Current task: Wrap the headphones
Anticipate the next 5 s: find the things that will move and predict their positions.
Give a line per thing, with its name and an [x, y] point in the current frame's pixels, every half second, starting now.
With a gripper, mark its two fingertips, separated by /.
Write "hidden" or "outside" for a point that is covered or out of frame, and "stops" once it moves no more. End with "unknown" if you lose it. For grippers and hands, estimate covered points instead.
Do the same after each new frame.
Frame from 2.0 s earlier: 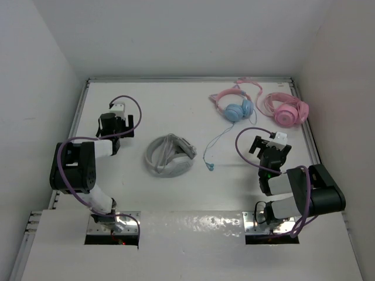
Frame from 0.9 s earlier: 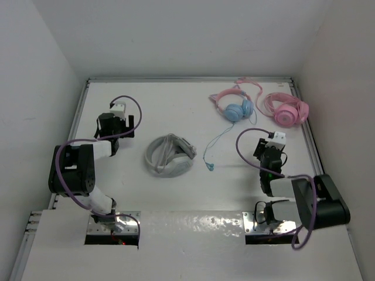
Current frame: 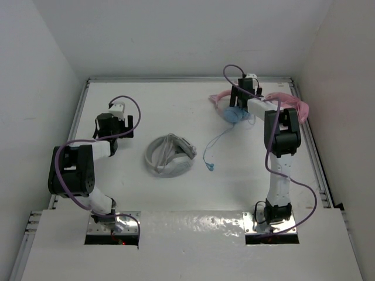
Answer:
pink and blue cat-ear headphones: [233, 107] [231, 110] [191, 82] [171, 97] [166, 108] [162, 98] [163, 99] [159, 99] [161, 102] [174, 122] [180, 124]
robot's left gripper: [116, 126]/[132, 128] [119, 126]/[134, 129] [141, 78]/[157, 88] [149, 79]/[164, 90] [151, 94]/[154, 95] [145, 86]/[148, 87] [147, 87]/[150, 88] [139, 87]/[141, 88] [141, 87]/[143, 88] [166, 107]/[168, 108] [173, 105]/[174, 107]
robot's right gripper: [237, 102]/[253, 104] [243, 109]/[250, 109] [208, 74]/[218, 71] [182, 85]/[190, 80] [172, 101]/[190, 84] [196, 116]/[206, 103] [191, 115]/[198, 106] [207, 93]/[207, 93] [198, 88]/[198, 88] [190, 57]/[190, 57] [198, 52]/[198, 52]

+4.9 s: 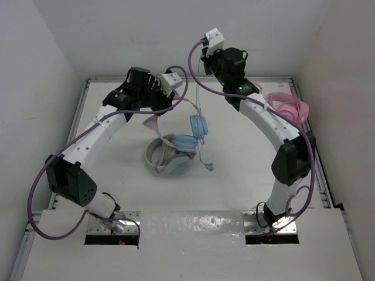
pink and blue cat-ear headphones: [179, 125] [184, 118] [186, 99] [187, 78] [187, 64] [187, 59] [188, 57] [189, 56] [175, 36] [172, 43] [166, 46]
grey headphones: [170, 155] [170, 155] [170, 155] [170, 155] [170, 155] [170, 155] [170, 155] [170, 155] [170, 155] [164, 161] [162, 163]
robot's left gripper: [172, 106]/[173, 108] [178, 99]/[179, 101] [180, 84]/[181, 86] [177, 57]/[179, 58] [170, 48]/[172, 49] [170, 47]/[172, 48] [170, 45]/[172, 46] [171, 46]/[173, 46] [158, 39]/[160, 38] [153, 55]/[155, 54] [140, 52]/[142, 51]
robot's right gripper: [202, 54]/[202, 54] [192, 49]/[192, 49] [191, 81]/[201, 75] [185, 98]/[194, 90] [203, 104]/[213, 94] [189, 119]/[198, 109] [179, 111]/[188, 103] [179, 118]/[179, 118] [195, 124]/[195, 124] [186, 146]/[186, 146] [186, 137]/[186, 137]

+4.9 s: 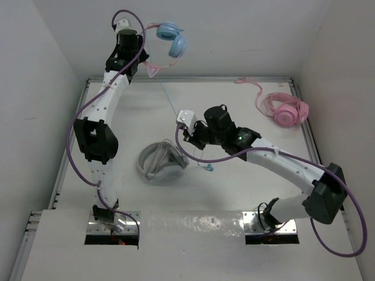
pink and blue cat-ear headphones: [166, 46] [167, 47] [166, 48] [168, 54] [179, 97] [184, 102] [187, 106] [193, 86] [194, 71] [190, 59] [184, 50]
robot's left gripper: [141, 52]/[143, 51] [142, 50]/[144, 49] [142, 51]/[144, 50] [138, 48]/[141, 48] [162, 82]/[163, 83] [172, 74]/[173, 76] [179, 84]/[180, 86] [183, 59]/[185, 61] [181, 56]/[183, 57] [178, 46]/[180, 47] [160, 53]/[162, 53]
robot's right gripper: [184, 140]/[184, 140] [195, 138]/[195, 138] [195, 140]/[195, 140] [199, 139]/[199, 139] [208, 109]/[208, 109] [227, 54]/[227, 54] [226, 58]/[226, 58] [203, 86]/[204, 85] [188, 106]/[190, 105] [190, 109]/[190, 109] [183, 135]/[183, 135]

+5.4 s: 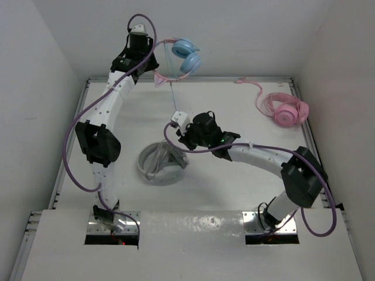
pink and blue cat-ear headphones: [178, 60] [177, 61] [182, 81] [188, 106] [191, 110] [191, 111] [189, 107] [172, 92] [137, 102] [120, 110] [109, 126]
robot's left gripper: [152, 62]/[154, 62] [152, 60]/[155, 59] [161, 66]/[163, 67] [174, 83]/[175, 84] [182, 90]/[183, 91] [179, 92]/[180, 93] [178, 89]/[179, 90] [157, 80]/[158, 81] [112, 96]/[113, 96] [96, 107]/[98, 107] [88, 125]/[90, 125]
robot's right gripper: [179, 141]/[179, 141] [190, 138]/[190, 138] [189, 130]/[189, 130] [207, 91]/[207, 91] [207, 81]/[207, 81] [208, 86]/[208, 86] [208, 91]/[212, 87] [206, 121]/[212, 113] [208, 130]/[214, 121] [210, 133]/[216, 124] [211, 137]/[217, 128]

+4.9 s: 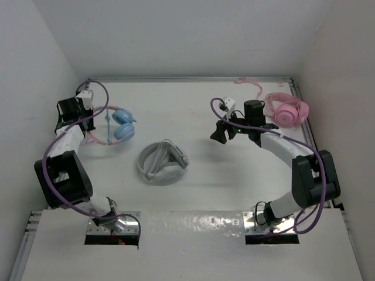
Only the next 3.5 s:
pink and blue cat-ear headphones: [112, 125] [109, 141] [111, 151] stops
robot's left gripper: [90, 123]/[91, 123] [88, 137]/[90, 137] [92, 147]/[93, 148] [96, 149]/[98, 150] [95, 145]/[102, 146] [80, 139]/[98, 139] [57, 138]/[79, 134] [61, 149]/[82, 144]
robot's right gripper: [211, 136]/[217, 128] [211, 137]/[218, 129] [212, 138]/[218, 129] [213, 140]/[219, 131] [213, 141]/[219, 133] [213, 142]/[221, 132] [229, 133]/[247, 129] [243, 142]/[263, 144]

